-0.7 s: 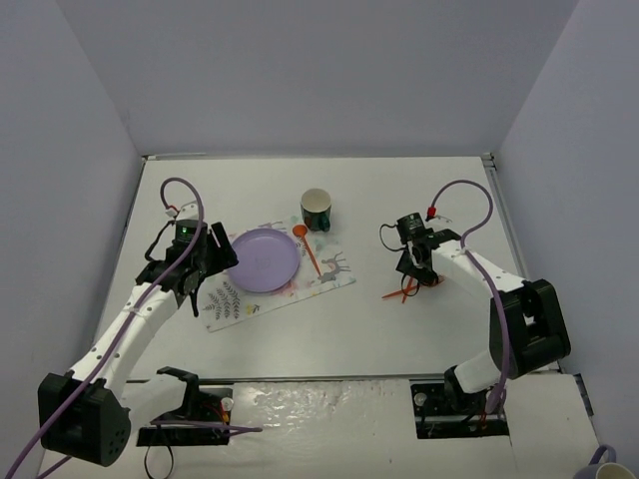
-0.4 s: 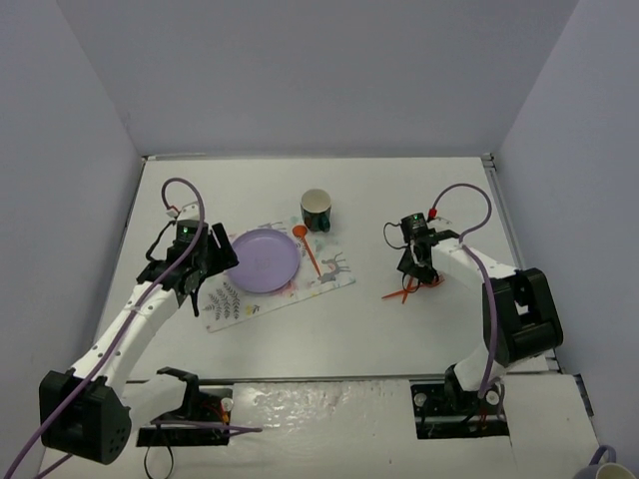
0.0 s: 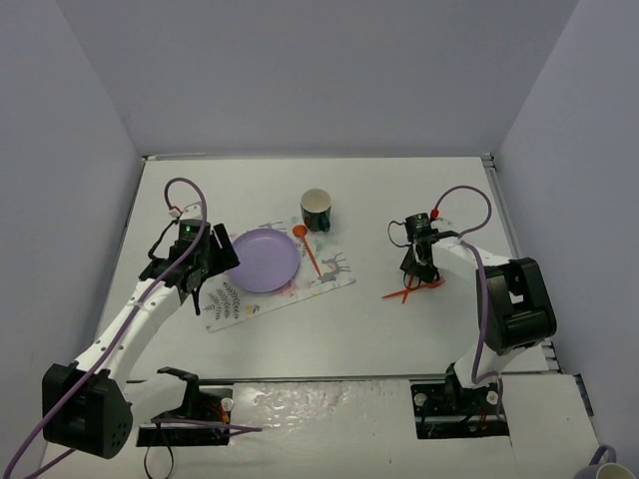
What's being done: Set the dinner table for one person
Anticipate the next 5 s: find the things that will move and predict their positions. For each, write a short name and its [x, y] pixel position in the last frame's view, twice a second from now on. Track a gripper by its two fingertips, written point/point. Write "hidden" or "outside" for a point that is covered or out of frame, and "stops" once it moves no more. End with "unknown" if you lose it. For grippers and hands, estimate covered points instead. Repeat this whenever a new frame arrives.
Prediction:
orange plastic knife: [410, 277] [380, 253] [347, 243] [321, 244] [309, 241] [307, 254] [308, 263] stops
robot's right gripper: [410, 272]/[422, 277] [401, 267]/[404, 268] [338, 223]/[341, 222] [320, 240]/[323, 239] [310, 241]/[312, 240] [301, 246]/[314, 239] [367, 242]/[387, 247] [405, 283]/[419, 296] [410, 288]/[423, 300] [402, 289]/[414, 300] [402, 297]/[405, 300]

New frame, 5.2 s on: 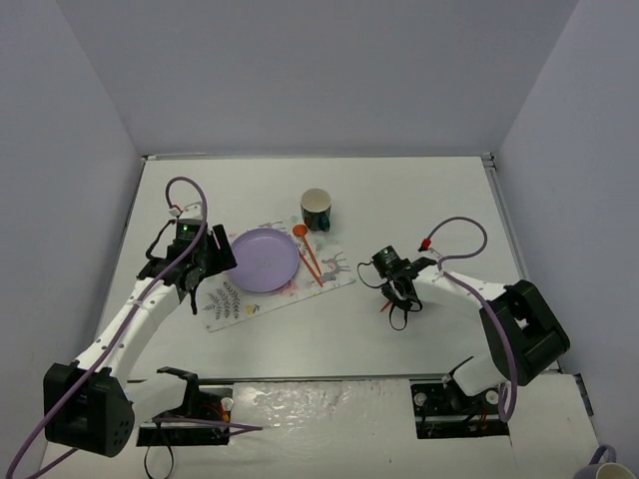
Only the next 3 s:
orange plastic fork: [404, 289] hidden [240, 260] [212, 284] [211, 278] [212, 275] [217, 280]
robot's left gripper: [210, 265]/[232, 257] [192, 261]/[215, 251] [138, 281]/[170, 253] [147, 282]/[180, 256] [149, 280]/[183, 254] [150, 279]/[184, 253] [153, 278]/[188, 251]
robot's right gripper: [393, 296]/[396, 298] [324, 265]/[328, 265] [247, 275]/[250, 274] [221, 295]/[223, 293] [214, 286]/[216, 284] [219, 285]/[222, 282] [226, 275]/[249, 261]

